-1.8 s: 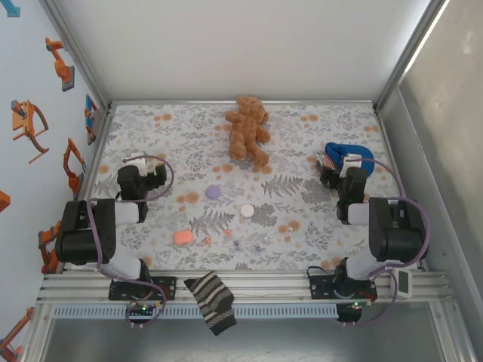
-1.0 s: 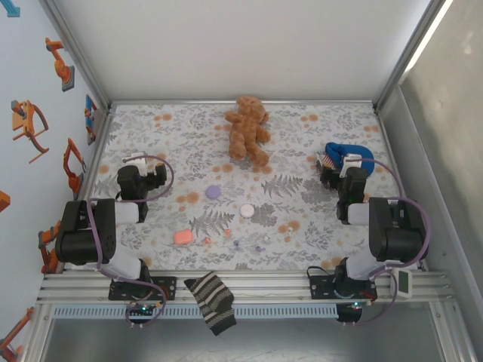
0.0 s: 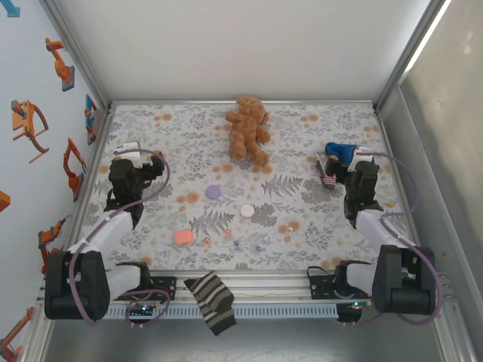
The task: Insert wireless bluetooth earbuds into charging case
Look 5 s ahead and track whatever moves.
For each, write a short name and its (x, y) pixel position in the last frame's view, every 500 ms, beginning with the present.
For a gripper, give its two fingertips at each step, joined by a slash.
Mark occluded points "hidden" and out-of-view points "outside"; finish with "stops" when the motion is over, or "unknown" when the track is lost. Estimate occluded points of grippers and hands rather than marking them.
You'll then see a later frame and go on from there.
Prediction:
robot's left gripper: (130, 158)/(157, 155) (128, 165)/(153, 156) (146, 187)/(164, 174) (146, 195)/(164, 181) (145, 198)/(162, 184) (144, 199)/(162, 185) (143, 201)/(161, 186) (143, 201)/(161, 186) (144, 202)/(162, 187) (156, 199)/(172, 185) (189, 187)/(196, 182)
robot's right gripper: (332, 157)/(359, 163) (321, 151)/(347, 152) (281, 183)/(300, 165) (264, 210)/(269, 183) (257, 213)/(256, 187) (251, 220)/(248, 197) (250, 221)/(246, 201) (247, 219)/(245, 205) (247, 218)/(245, 206) (243, 205)/(242, 192) (241, 190)/(241, 175)

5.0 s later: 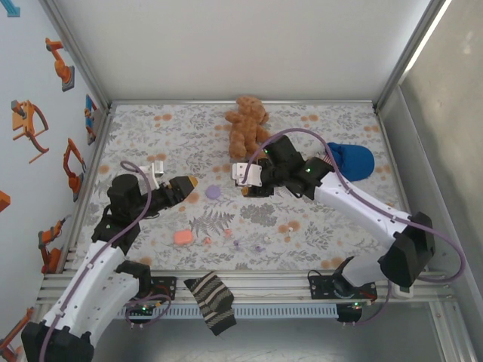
white round charging case: hidden hidden hidden hidden hidden hidden hidden hidden (233, 175) (230, 180) (227, 185)
robot's left gripper: (188, 187)/(196, 182) (227, 184)/(235, 183) (238, 184)/(246, 183) (242, 183)/(246, 183) (242, 185)/(246, 185) (241, 185)/(245, 185) (241, 184)/(245, 184) (241, 184)/(244, 184) (229, 179)/(232, 180) (222, 180)/(224, 185) (224, 186)/(226, 191)
robot's right gripper: (241, 190)/(241, 175) (241, 190)/(242, 174) (241, 191)/(243, 175) (242, 190)/(243, 175) (242, 190)/(244, 174) (242, 190)/(243, 174) (242, 191)/(244, 175) (242, 191)/(244, 174) (243, 194)/(250, 164) (241, 192)/(249, 161) (234, 189)/(240, 160)

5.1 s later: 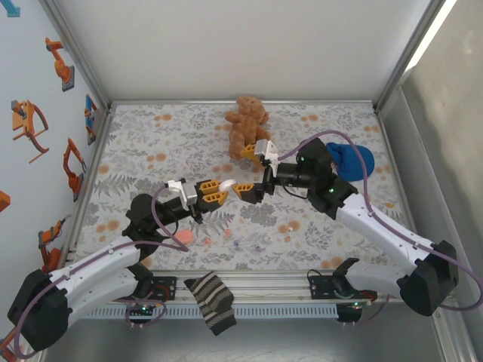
white round charging case: (226, 186) (226, 184) (225, 182) (221, 185) (213, 191) (210, 194) stops
robot's left gripper: (225, 187)/(227, 192) (224, 186)/(226, 191) (224, 187)/(226, 192) (220, 188)/(222, 193) (208, 197)/(210, 201) (206, 199)/(209, 203) stops
robot's right gripper: (233, 188)/(239, 159) (231, 185)/(237, 157) (229, 175)/(237, 147) (239, 163)/(256, 137) (264, 162)/(290, 153) (273, 193)/(288, 190) (262, 222)/(275, 218) (258, 241)/(269, 236) (259, 242)/(270, 237) stops

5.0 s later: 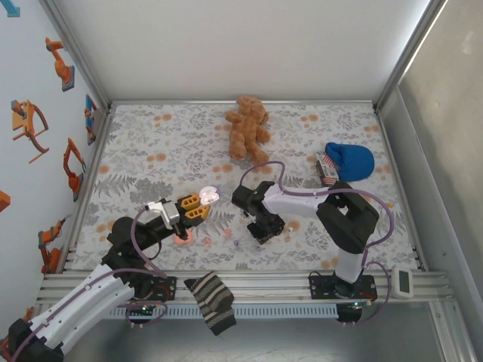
white round charging case: (208, 195) (211, 195) (213, 194) (221, 186) (237, 175) (244, 168) (245, 169) (246, 169) (247, 168) (247, 168) (242, 172)
robot's left gripper: (205, 200)/(208, 205) (207, 200)/(210, 205) (209, 199)/(212, 204) (218, 192)/(221, 196) (235, 181)/(237, 186) (243, 175)/(245, 179) (245, 175)/(246, 180) (246, 175)/(247, 179) (246, 175)/(247, 179) (245, 174)/(247, 179) (241, 179)/(242, 183)
robot's right gripper: (263, 243)/(268, 239) (263, 239)/(268, 237) (264, 226)/(268, 224) (264, 188)/(269, 187) (255, 174)/(259, 172) (242, 169)/(246, 167) (238, 168)/(242, 166) (239, 170)/(244, 168) (239, 173)/(244, 170) (238, 173)/(248, 168) (249, 166)/(264, 158)

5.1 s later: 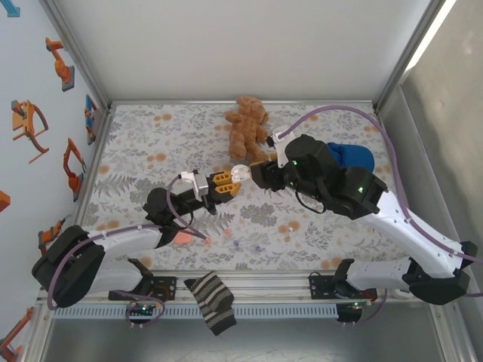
white round charging case: (241, 173) (231, 176) (228, 180) (226, 182) (226, 182) (226, 182) (226, 183) (226, 183) (228, 182) (230, 181) (234, 178)
white earbud: (243, 177) (233, 180) (230, 183) (228, 185) (228, 185) (229, 185) (229, 186) (229, 186) (230, 185) (232, 184) (236, 181)
robot's left gripper: (239, 179)/(240, 184) (228, 182)/(230, 187) (224, 186)/(226, 191) (223, 187)/(225, 192) (223, 187)/(225, 192) (223, 188)/(225, 192) (224, 188)/(225, 193) (224, 188)/(226, 193) (224, 188)/(226, 193) (226, 187)/(228, 192) (232, 184)/(234, 189)
robot's right gripper: (251, 167)/(267, 160) (270, 171)/(290, 168) (286, 211)/(302, 210) (283, 224)/(296, 224) (286, 230)/(296, 230) (285, 230)/(294, 230) (286, 231)/(293, 231) (288, 231)/(293, 231) (289, 228)/(293, 228) (288, 198)/(293, 198) (286, 179)/(291, 178)

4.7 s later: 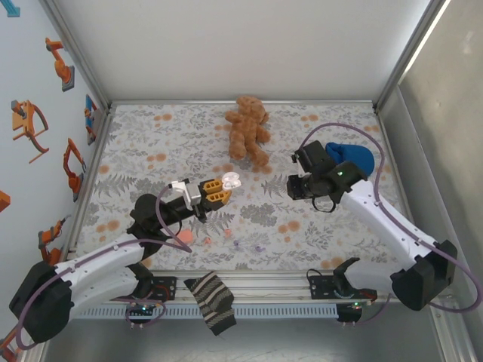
white round charging case: (231, 181) (236, 176) (241, 171) (242, 167) stops
white earbud: (233, 184) (238, 179) (243, 174) (244, 171) hidden hidden hidden hidden hidden (242, 171) (242, 170)
robot's left gripper: (228, 186)/(230, 191) (234, 181)/(236, 186) (239, 176)/(241, 181) (240, 174)/(242, 178) stops
robot's right gripper: (288, 190)/(293, 190) (281, 174)/(286, 173) (262, 164)/(267, 162) (247, 162)/(251, 160) (242, 163)/(246, 161) (242, 165)/(247, 163) (241, 167)/(246, 164) (241, 170)/(247, 166) (240, 167)/(253, 161) (246, 154)/(273, 139) (260, 149)/(285, 138)

